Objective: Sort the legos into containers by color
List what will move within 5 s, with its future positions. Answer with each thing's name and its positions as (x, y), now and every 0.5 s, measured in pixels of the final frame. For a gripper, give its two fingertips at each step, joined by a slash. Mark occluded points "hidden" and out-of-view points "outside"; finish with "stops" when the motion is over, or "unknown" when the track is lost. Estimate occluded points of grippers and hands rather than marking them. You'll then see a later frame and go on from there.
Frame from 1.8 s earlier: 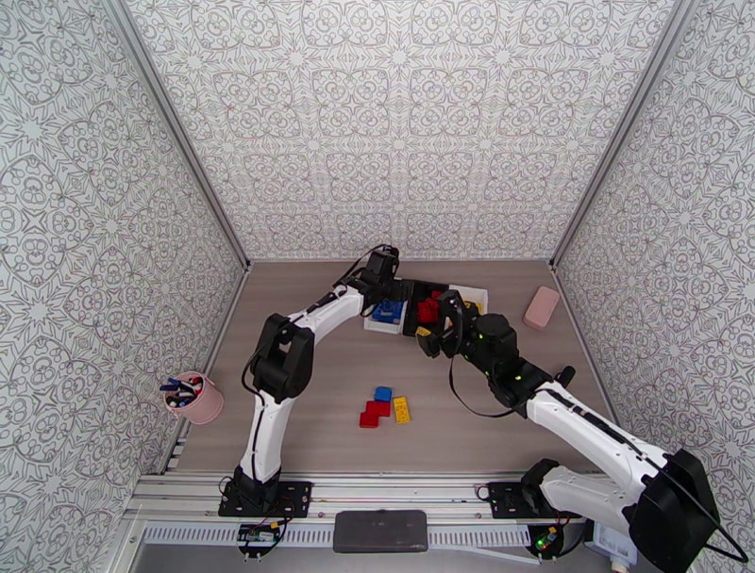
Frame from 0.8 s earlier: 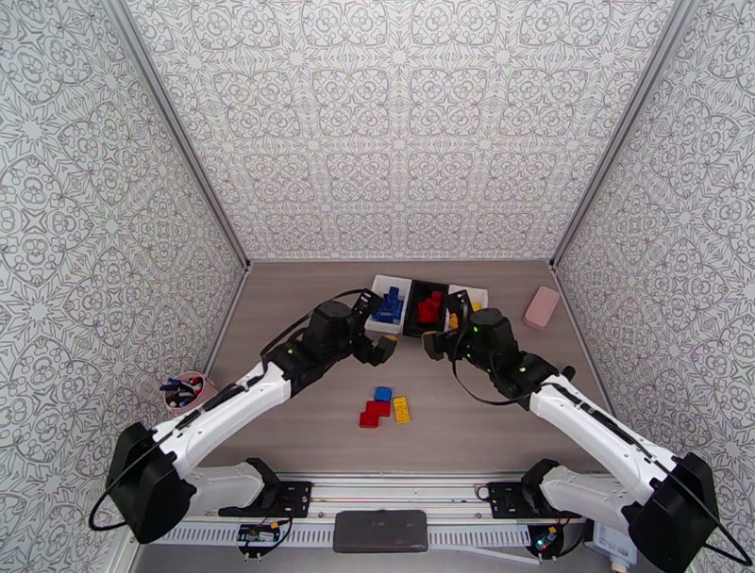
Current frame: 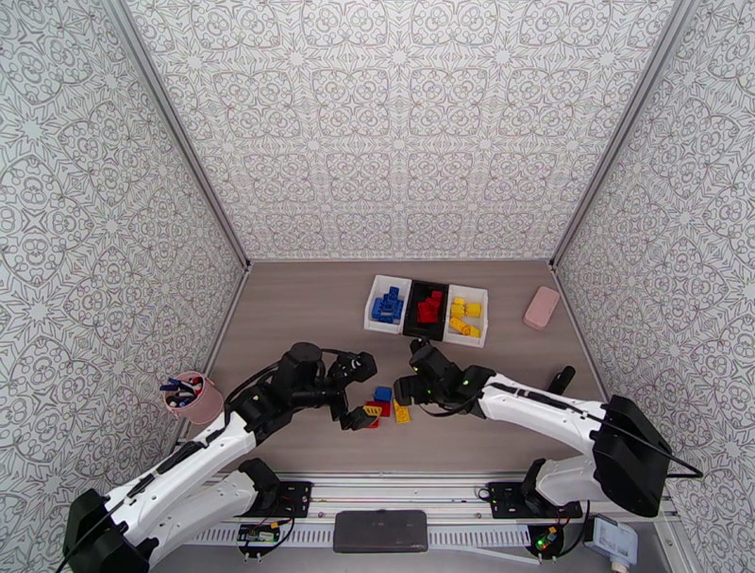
long yellow lego brick: (401, 409) (401, 409) (403, 409) (405, 409) hidden hidden (460, 314) (458, 321) stops
left gripper: (380, 411)/(366, 367) (377, 415)/(365, 370) (377, 414)/(365, 370) (380, 411)/(366, 368) (392, 399)/(373, 360) (407, 388)/(384, 352) (422, 381)/(395, 348) (420, 378)/(392, 349) (411, 367)/(377, 355) (402, 379)/(370, 375) (399, 394)/(368, 390)
right gripper: (400, 396)/(436, 389) (392, 411)/(423, 408) (394, 411)/(418, 409) (399, 405)/(416, 403) (414, 372)/(431, 370) (435, 341)/(452, 340) (457, 317)/(478, 317) (455, 312)/(494, 310) (452, 331)/(492, 310) (442, 370)/(467, 328) (434, 386)/(451, 341)

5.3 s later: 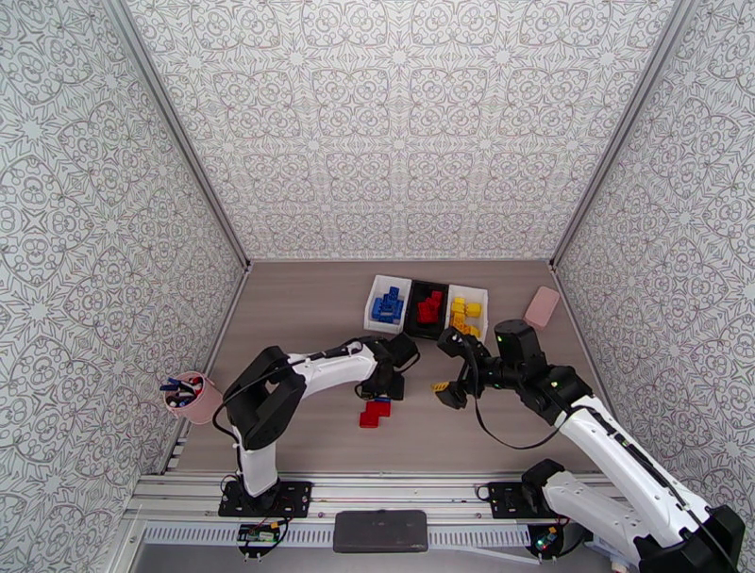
square blue lego brick: (383, 394) hidden hidden hidden hidden (385, 313) stops
left gripper: (396, 397)/(369, 394) (393, 390)/(376, 387) (394, 364)/(378, 362) (397, 331)/(381, 328) (400, 297)/(383, 295) (403, 296)/(373, 293) (392, 318)/(356, 310) (375, 374)/(344, 349) (365, 413)/(341, 371) (363, 425)/(338, 379) (363, 426)/(337, 380)
right gripper: (434, 386)/(451, 341) (433, 383)/(451, 339) (432, 375)/(453, 333) (430, 365)/(455, 325) (428, 354)/(458, 317) (429, 353)/(460, 316) (425, 365)/(449, 326) (413, 396)/(422, 355) (400, 421)/(393, 383) (391, 426)/(374, 396) (387, 417)/(372, 394)

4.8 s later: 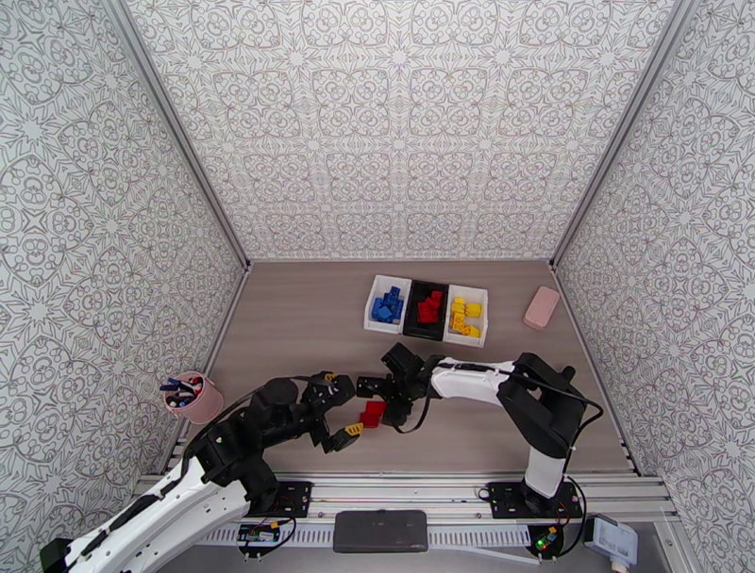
long red lego brick: (377, 408) (379, 401) (381, 394) (395, 367) (411, 334) (428, 301) hidden (427, 303) stops
left gripper: (362, 427)/(336, 381) (363, 424)/(337, 379) (364, 421)/(338, 377) (373, 410)/(346, 369) (384, 396)/(355, 360) (395, 382)/(364, 351) (395, 377)/(359, 347) (384, 384)/(343, 368) (382, 412)/(345, 405) (381, 421)/(352, 416) (379, 424)/(359, 421)
right gripper: (387, 421)/(370, 396) (387, 412)/(374, 391) (387, 403)/(377, 385) (398, 375)/(392, 359) (412, 344)/(411, 326) (425, 312)/(429, 294) (422, 306)/(447, 292) (421, 312)/(453, 292) (423, 342)/(449, 308) (424, 354)/(447, 316) (425, 360)/(445, 320)

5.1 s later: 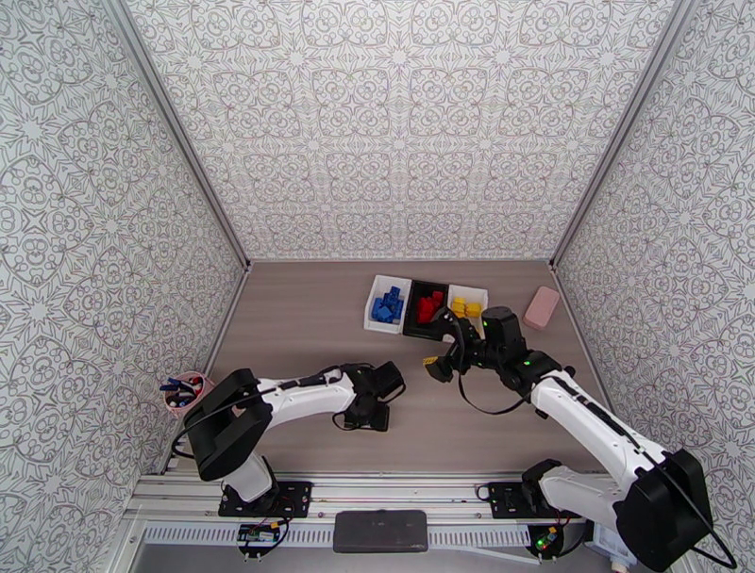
left gripper: (379, 424)/(360, 422) (387, 392)/(369, 390) (395, 361)/(378, 357) (412, 333)/(395, 328) (427, 310)/(410, 306) (434, 302)/(412, 298) (435, 304)/(405, 298) (422, 308)/(387, 302) (373, 322)/(329, 318) (324, 337)/(271, 335) (315, 335)/(263, 334)
right gripper: (425, 361)/(445, 321) (430, 364)/(452, 325) (435, 368)/(459, 329) (441, 364)/(470, 327) (444, 359)/(485, 325) (446, 356)/(492, 324) (447, 355)/(494, 323) (448, 349)/(499, 322) (464, 345)/(515, 327) (479, 341)/(531, 331) (482, 337)/(532, 330)

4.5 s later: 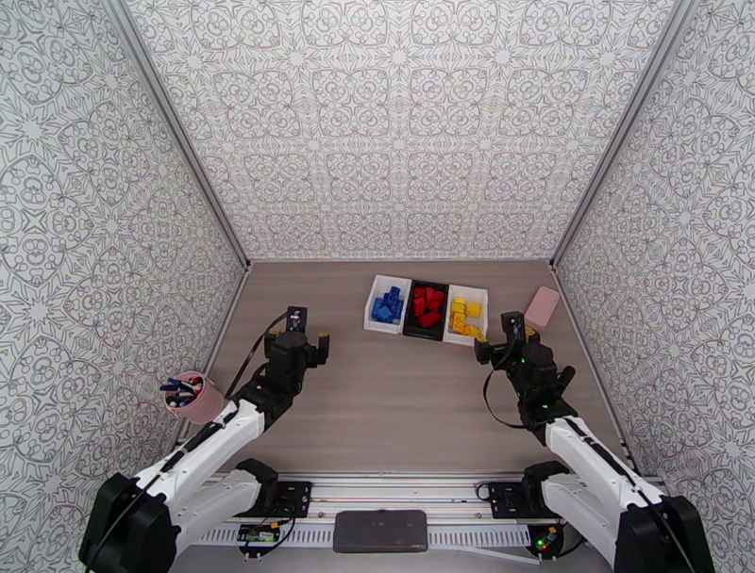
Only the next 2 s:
left gripper: (324, 337)/(271, 335) (315, 335)/(263, 334) (306, 332)/(256, 333) (297, 330)/(248, 332) (298, 328)/(248, 331)

